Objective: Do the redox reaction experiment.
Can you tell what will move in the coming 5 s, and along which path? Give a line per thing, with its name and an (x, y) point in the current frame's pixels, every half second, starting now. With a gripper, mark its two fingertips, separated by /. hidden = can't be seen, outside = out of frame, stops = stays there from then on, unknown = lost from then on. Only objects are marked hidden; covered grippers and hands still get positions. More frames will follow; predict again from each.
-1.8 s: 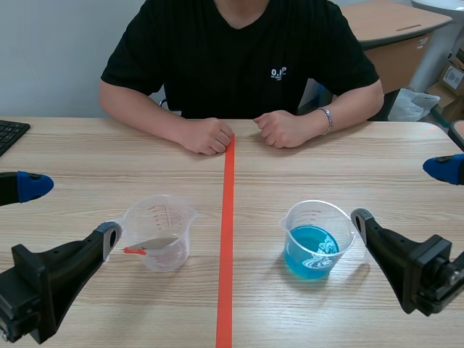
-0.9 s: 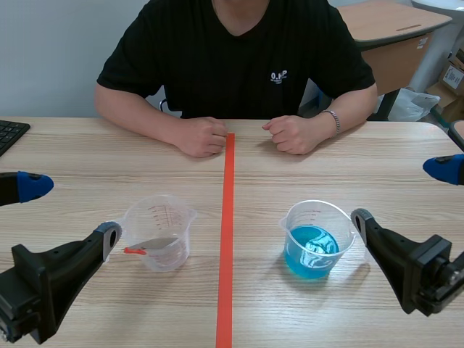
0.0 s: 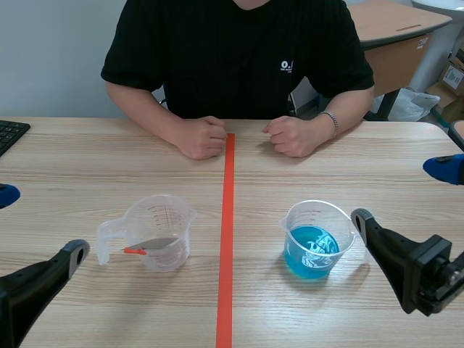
metal plate with red clip: (151, 245) (151, 245) (151, 245) (151, 245) (151, 245) hidden hidden hidden (163, 193) (170, 155) (237, 141)
robot's left gripper: (14, 197)/(78, 241) outside outside outside outside outside outside outside outside outside outside
robot's right gripper: (361, 212)/(428, 167) (352, 220)/(416, 166) (264, 248)/(310, 167) (181, 290)/(217, 186) (126, 316)/(159, 215) (119, 289)/(141, 227) (126, 262)/(131, 248) (149, 214)/(150, 212) (157, 153)/(158, 151) (161, 98)/(163, 95) (246, 76)/(248, 74)

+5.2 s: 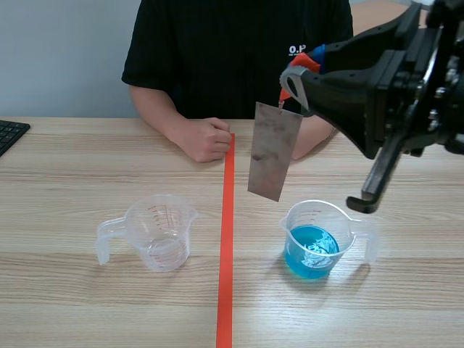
metal plate with red clip: (276, 144) (347, 157) (343, 164) stops
robot's left gripper: outside outside outside outside (7, 326)/(7, 326) (68, 186)/(68, 186) (191, 195)/(191, 195) (254, 200)/(254, 200) (284, 199)/(284, 199) (282, 193)/(282, 193) (286, 193)/(286, 193)
robot's right gripper: (290, 78)/(291, 75) (373, 93)/(374, 90) (377, 100)/(378, 98) stops

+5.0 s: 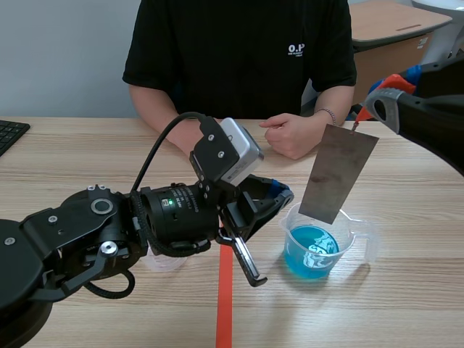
metal plate with red clip: (342, 165) (342, 165) (342, 165) (342, 165) (342, 165) (342, 165) (345, 168) (346, 175) (333, 200) (332, 216) (331, 223)
robot's left gripper: (286, 193)/(286, 193) (285, 191)/(285, 191) (249, 199)/(249, 199) (147, 198)/(147, 198) (41, 272)/(41, 272) outside outside outside stops
robot's right gripper: (376, 99)/(377, 96) (376, 99)/(377, 96) (376, 100)/(377, 97) (376, 100)/(377, 97) (376, 100)/(377, 97) (376, 100)/(377, 97) (376, 103)/(377, 100) (375, 122)/(376, 119) (349, 159)/(350, 157) (350, 187)/(351, 185) (352, 189)/(353, 187)

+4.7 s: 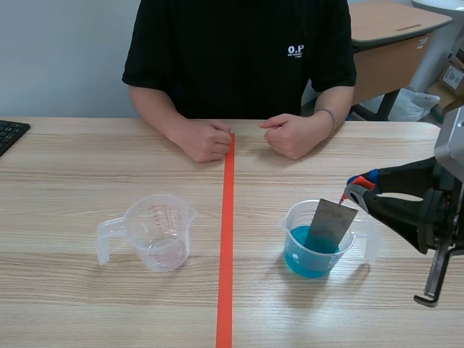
metal plate with red clip: (331, 223) (331, 223) (331, 223) (331, 223) (339, 214) (355, 187) (355, 166) (348, 162) (344, 166) (343, 171) (343, 172)
robot's left gripper: outside outside outside outside outside outside outside outside (28, 323)/(28, 323) (107, 245)/(107, 245) (206, 207)/(206, 207)
robot's right gripper: (351, 189)/(352, 187) (352, 189)/(353, 187) (352, 189)/(353, 187) (352, 189)/(353, 187) (355, 191)/(356, 189) (389, 138)/(390, 136) (392, 106)/(393, 103) (384, 98)/(385, 95) (381, 113)/(382, 110) stops

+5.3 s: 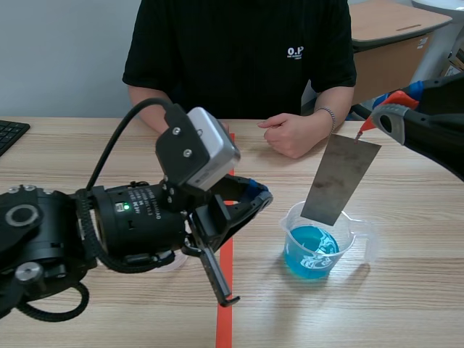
metal plate with red clip: (343, 172) (343, 172) (343, 172) (343, 172) (343, 172) (343, 172) (343, 172) (343, 172) (343, 172) (342, 176) (341, 187)
robot's left gripper: (262, 196)/(262, 196) (283, 197)/(283, 197) (294, 193)/(294, 193) (294, 193)/(294, 193) (294, 193)/(294, 193) (277, 199)/(277, 199) (211, 193)/(211, 193) (86, 253)/(86, 253) outside outside outside
robot's right gripper: (381, 112)/(382, 109) (381, 112)/(382, 109) (381, 112)/(382, 109) (381, 112)/(382, 109) (381, 112)/(382, 109) (381, 112)/(382, 109) (381, 112)/(382, 109) (381, 112)/(382, 109) (381, 112)/(382, 109) (382, 113)/(383, 110) (378, 137)/(379, 135)

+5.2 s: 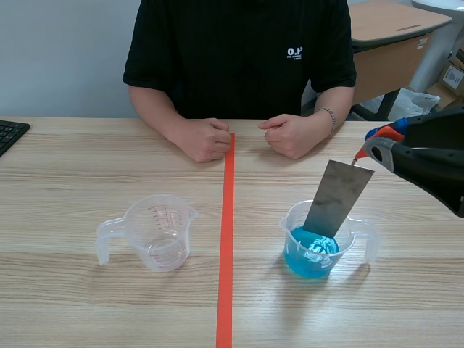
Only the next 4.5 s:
metal plate with red clip: (341, 191) (335, 205) (325, 218) (324, 218) (324, 217) (324, 217) (326, 217) (328, 217) (330, 199) (332, 181)
robot's right gripper: (372, 144)/(373, 142) (358, 157)/(358, 155) (346, 185)/(346, 183) (344, 186)/(345, 184) (344, 186)/(345, 184) (344, 186)/(345, 184) (344, 186)/(345, 184) (352, 183)/(352, 181) (366, 165)/(367, 162) (362, 133)/(363, 131)

